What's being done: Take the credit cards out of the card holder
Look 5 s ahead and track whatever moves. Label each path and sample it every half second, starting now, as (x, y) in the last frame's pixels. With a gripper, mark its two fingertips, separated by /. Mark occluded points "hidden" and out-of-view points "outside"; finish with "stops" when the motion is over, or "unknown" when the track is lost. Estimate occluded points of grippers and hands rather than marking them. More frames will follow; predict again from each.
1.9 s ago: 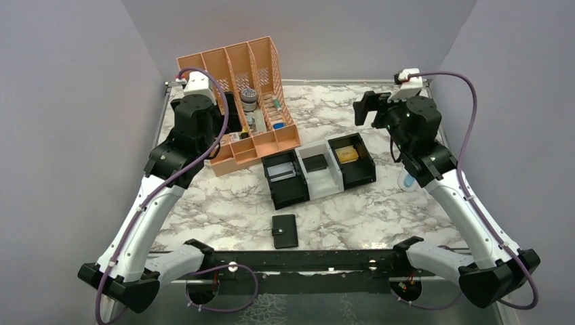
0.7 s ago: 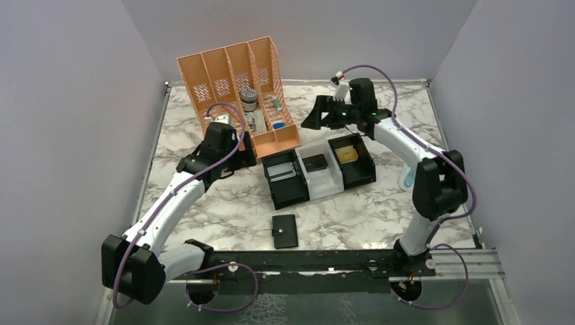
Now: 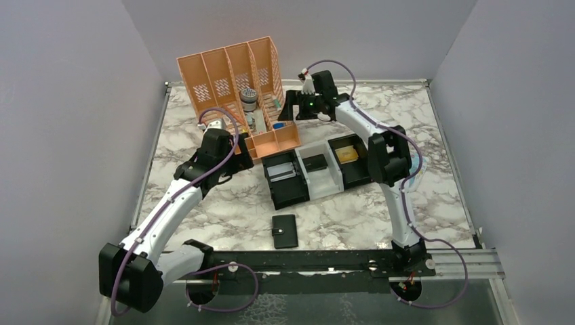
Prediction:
orange desk organizer: (241, 106) (225, 102) (200, 101) stops
black and white three-bin tray: (319, 171) (319, 171) (319, 171) (319, 171) (319, 171) (319, 171) (319, 171) (316, 162) (313, 157) (312, 152) (312, 151)
robot's left gripper: (226, 166)/(250, 158) (220, 171)/(243, 160) (212, 168)/(234, 154) (211, 163)/(231, 149) (213, 158)/(233, 146) (211, 155)/(231, 142) (216, 160)/(235, 148) (222, 165)/(241, 153) (239, 177)/(258, 168) (255, 195)/(274, 188) (261, 213)/(276, 209)
robot's right gripper: (277, 121)/(295, 120) (255, 129)/(273, 130) (232, 127)/(249, 131) (239, 129)/(257, 130) (285, 139)/(308, 132) (294, 159)/(310, 153) (292, 162)/(306, 158) (290, 148)/(303, 145) (285, 135)/(299, 131) (292, 144)/(309, 140) (305, 213)/(315, 213)

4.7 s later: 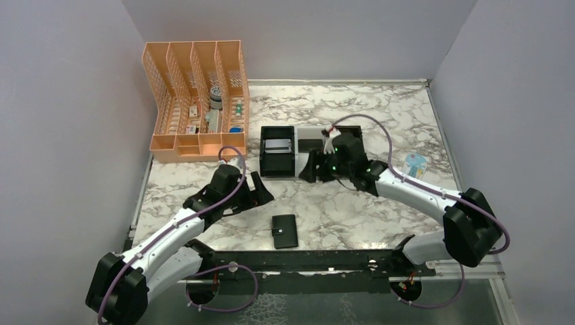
black card holder: (285, 231) (285, 231) (285, 231) (285, 231) (285, 231) (285, 231) (286, 231) (287, 228) (293, 222) (300, 217) (302, 215)
robot's left gripper: (255, 203)/(273, 197) (264, 221)/(277, 218) (264, 227)/(278, 225) (264, 228)/(278, 225) (263, 230)/(277, 227) (266, 231)/(278, 229) (273, 232)/(281, 231) (276, 232)/(283, 231) (283, 213)/(296, 214) (290, 215)/(301, 217) (294, 210)/(301, 211)
robot's right gripper: (300, 176)/(313, 174) (305, 217)/(314, 218) (314, 189)/(328, 188) (325, 182)/(340, 180) (328, 176)/(343, 175) (308, 204)/(318, 204) (293, 225)/(300, 226) (294, 224)/(296, 224) (303, 215)/(305, 216) (310, 210)/(312, 210) (312, 209)/(314, 210)

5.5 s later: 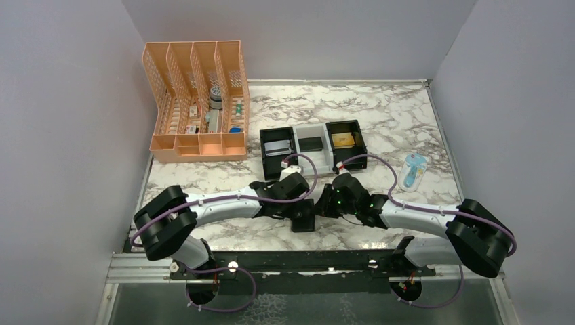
robot's left gripper: (291, 211)/(293, 212) (289, 207)/(302, 209) (291, 214)/(302, 217) (291, 212)/(299, 213) (279, 205)/(288, 205) (289, 204)/(304, 207) (296, 206)/(302, 208) (294, 207)/(297, 208) (274, 209)/(286, 212) (285, 204)/(293, 206) (287, 205)/(297, 206)

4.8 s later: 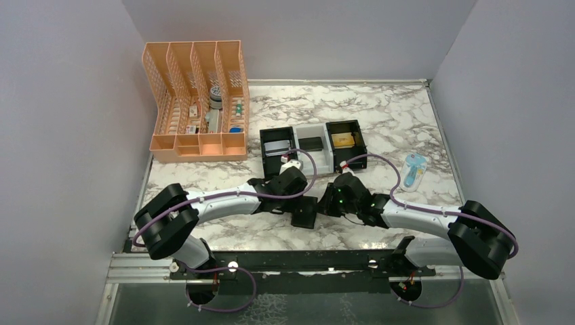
black card holder: (304, 212) (304, 210) (304, 209) (312, 210) (323, 213) (314, 213) (308, 213) stops
robot's left gripper: (285, 203)/(299, 206) (289, 207)/(292, 207) (291, 205)/(291, 205) (302, 199)/(302, 199) (315, 202)/(315, 202) (297, 201)/(297, 201) (277, 213)/(278, 213) stops
robot's right gripper: (315, 207)/(317, 208) (315, 207)/(318, 208) (309, 196)/(322, 197) (319, 191)/(330, 194) (322, 188)/(333, 192) (319, 187)/(330, 190) (311, 196)/(321, 198) (311, 201)/(322, 203) (308, 202)/(319, 203) (307, 200)/(318, 201) (304, 199)/(313, 200)

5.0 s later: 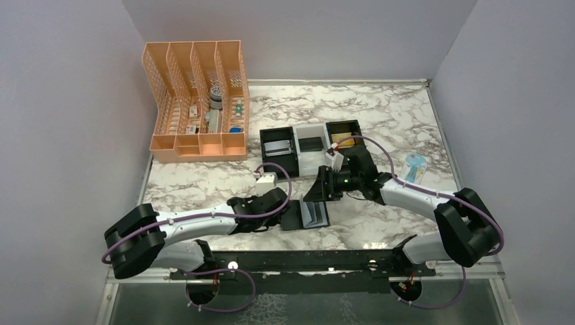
robot's left gripper: (276, 216)/(276, 216) (277, 215)/(277, 215) (277, 215)/(277, 215) (273, 210)/(285, 210) (274, 203)/(292, 203) (293, 210)/(304, 213) (291, 208)/(305, 210) (287, 203)/(307, 207) (291, 214)/(298, 216) (287, 220)/(290, 220) (287, 220)/(290, 220)
robot's right gripper: (304, 199)/(313, 200) (293, 206)/(300, 206) (289, 208)/(296, 209) (300, 209)/(303, 210) (303, 209)/(306, 209) (305, 211)/(309, 212) (309, 195)/(326, 201) (317, 198)/(326, 202) (311, 204)/(316, 206) (302, 210)/(306, 211) (302, 215)/(306, 216)

